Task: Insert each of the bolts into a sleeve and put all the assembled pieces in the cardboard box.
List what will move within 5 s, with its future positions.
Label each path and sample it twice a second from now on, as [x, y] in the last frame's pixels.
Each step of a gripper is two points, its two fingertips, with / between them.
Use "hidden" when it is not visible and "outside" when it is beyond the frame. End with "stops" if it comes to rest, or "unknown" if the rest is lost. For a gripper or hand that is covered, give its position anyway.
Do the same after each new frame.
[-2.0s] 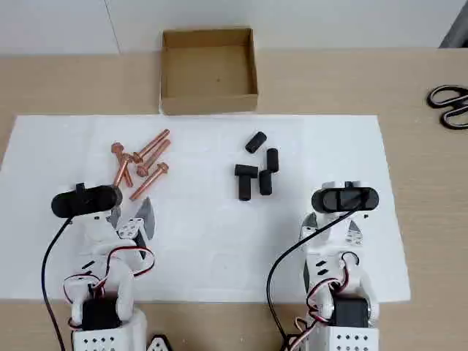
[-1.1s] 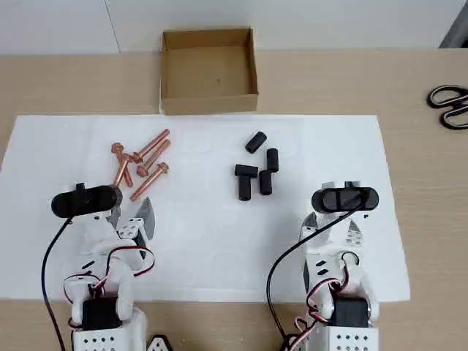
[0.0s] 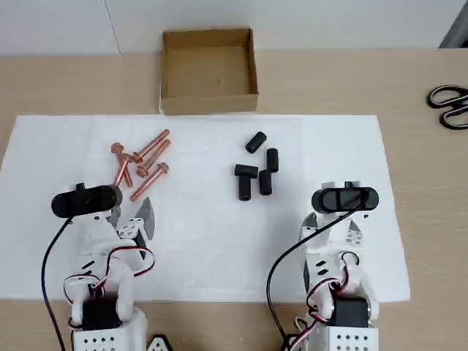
black sleeve: [273, 160] [273, 160] [273, 160] [273, 160] [273, 160] [273, 160] [273, 160] [273, 161] [282, 163] [287, 165] [287, 165]
left gripper: [118, 203]/[148, 197] [113, 204]/[144, 199] [90, 194]/[125, 188] [87, 173]/[124, 170] [80, 174]/[114, 170] [77, 174]/[108, 170] stops
right gripper: [314, 211]/[342, 208] [321, 211]/[349, 208] [351, 203]/[382, 203] [352, 178]/[385, 178] [295, 156]/[324, 154] [252, 156]/[279, 151] [254, 161]/[280, 156] [263, 159]/[288, 155] [276, 160]/[298, 157] [280, 162]/[300, 159] [280, 162]/[295, 160]

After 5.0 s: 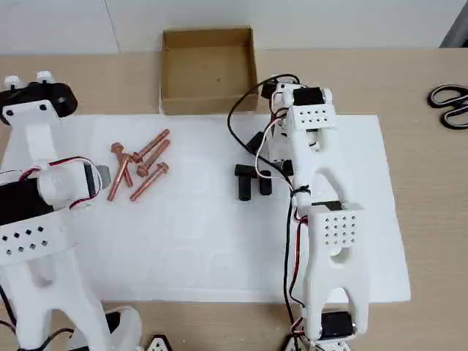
black sleeve: [287, 165] [287, 165] [287, 165] [285, 165] [286, 161] [298, 154] [306, 156] [306, 156] [306, 156] [304, 151] [294, 127]
left gripper: [77, 175]/[108, 170] [77, 175]/[108, 170] [77, 175]/[108, 170] [77, 175]/[108, 171] [81, 172]/[112, 169] [99, 162]/[127, 164] [109, 166]/[134, 169] [111, 168]/[123, 170] [113, 165]/[124, 167] [118, 154]/[129, 157] [111, 148]/[123, 150]
right gripper: [280, 162]/[295, 160] [280, 162]/[295, 160] [279, 162]/[294, 160] [278, 161]/[293, 160] [279, 158]/[294, 157] [289, 152]/[306, 150] [297, 154]/[314, 152] [297, 154]/[314, 152] [297, 154]/[314, 152] [295, 150]/[312, 148] [285, 129]/[303, 125]

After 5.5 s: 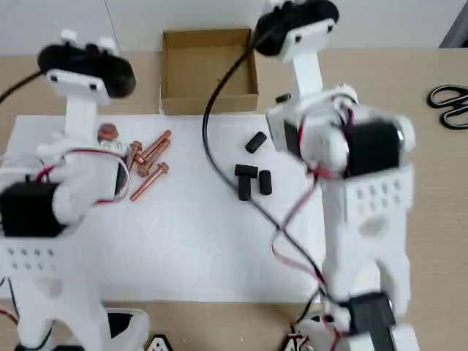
black sleeve: [284, 102] [290, 140] [263, 157] [265, 180] [253, 189] [242, 197] [235, 203] [233, 205] [229, 209] [227, 211] [225, 214]
copper bolt: [109, 143] [128, 143] [128, 134] [172, 137] [189, 147] [207, 156] [218, 162] [219, 165] [216, 178] [215, 187] [217, 193]
left gripper: [103, 142]/[116, 143] [121, 140]/[135, 140] [121, 132]/[137, 132] [165, 135]/[181, 136] [182, 144]/[199, 146] [200, 153]/[216, 155] [211, 160]/[227, 162] [213, 162]/[228, 164] [209, 174]/[225, 176] [208, 183]/[224, 185] [210, 190]/[226, 193]
right gripper: [276, 109]/[294, 102] [280, 148]/[300, 140] [253, 162]/[272, 154] [255, 187]/[273, 178] [245, 195]/[261, 185] [234, 204]/[249, 192] [228, 209]/[241, 196] [226, 210]/[240, 197] [223, 215]/[236, 201] [221, 218]/[234, 203] [219, 220]/[233, 205]

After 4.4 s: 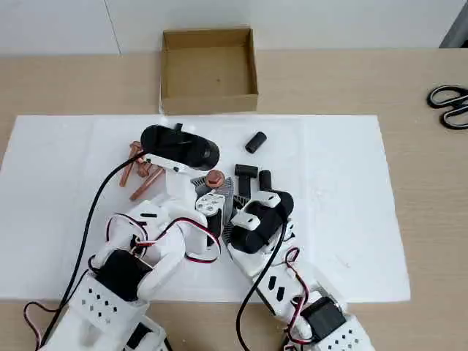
black sleeve: [227, 211] [224, 214] [227, 212] [228, 212] [236, 205] [276, 186] hidden hidden hidden hidden hidden
copper bolt: [215, 185] [216, 194] [221, 191] [224, 202] [234, 200] [276, 178] hidden hidden hidden hidden hidden
left gripper: [208, 181]/[224, 184] [209, 190]/[225, 193] [214, 189]/[228, 193] [212, 199]/[243, 207] [169, 196]/[225, 200] [120, 200]/[179, 198] stops
right gripper: [222, 217]/[235, 202] [219, 220]/[233, 205] [221, 219]/[234, 203] [222, 219]/[235, 203] [228, 210]/[244, 197] [268, 192]/[285, 183] [246, 121]/[261, 114] [225, 50]/[238, 46] [224, 63]/[237, 59] [225, 60]/[252, 51] [249, 54]/[281, 46]

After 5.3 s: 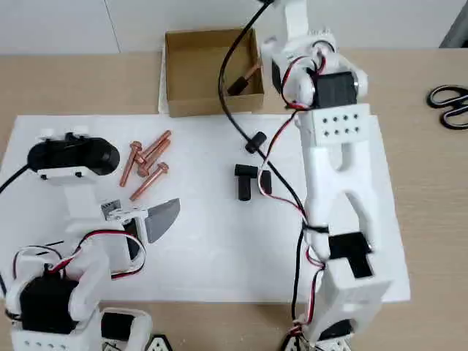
black sleeve: [265, 183] [265, 183] [265, 183] [267, 183] [273, 183] [294, 170] [298, 174] [299, 181] [299, 181] [292, 181] [290, 181]
left gripper: [119, 200]/[179, 199] [119, 201]/[179, 200] [119, 202]/[179, 200] [119, 202]/[179, 200] [119, 202]/[179, 200] [117, 185]/[179, 185] [119, 173]/[166, 180] [122, 163]/[153, 176] [143, 166]/[168, 180] [148, 170]/[170, 186] [153, 172]/[169, 183]
right gripper: [265, 50]/[300, 42] [255, 114]/[286, 107] [249, 166]/[277, 160] [254, 179]/[279, 174] [264, 180]/[281, 177] [286, 167]/[302, 165] [290, 172]/[306, 170] [290, 179]/[307, 177] [290, 179]/[307, 177] [283, 181]/[300, 178] [282, 181]/[298, 178]

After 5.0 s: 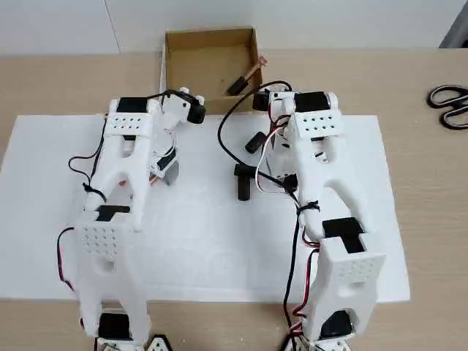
black sleeve: [290, 181] [291, 180] [292, 177] [295, 127] [303, 154] [265, 179] [258, 192] stops
copper bolt: [152, 181] [155, 169] [156, 145] [137, 121] [149, 137] [195, 113] [241, 130] [249, 135] [253, 138] [255, 148] [257, 173]
copper bolt: [130, 163] [127, 154] [127, 154] [127, 154] hidden hidden [127, 154] stops
left gripper: [153, 172]/[170, 184] [155, 160]/[165, 166] [156, 135]/[167, 142] [130, 117]/[144, 121] [142, 134]/[159, 136] [188, 110]/[205, 112] [234, 127]/[250, 130] [241, 132]/[257, 136] [245, 135]/[262, 138] [247, 144]/[263, 148] [249, 170]/[265, 174]
right gripper: [282, 181]/[298, 178] [282, 179]/[299, 176] [284, 176]/[301, 173] [285, 135]/[305, 127] [291, 160]/[312, 153] [255, 184]/[275, 175] [249, 197]/[266, 186] [250, 200]/[268, 188] stops

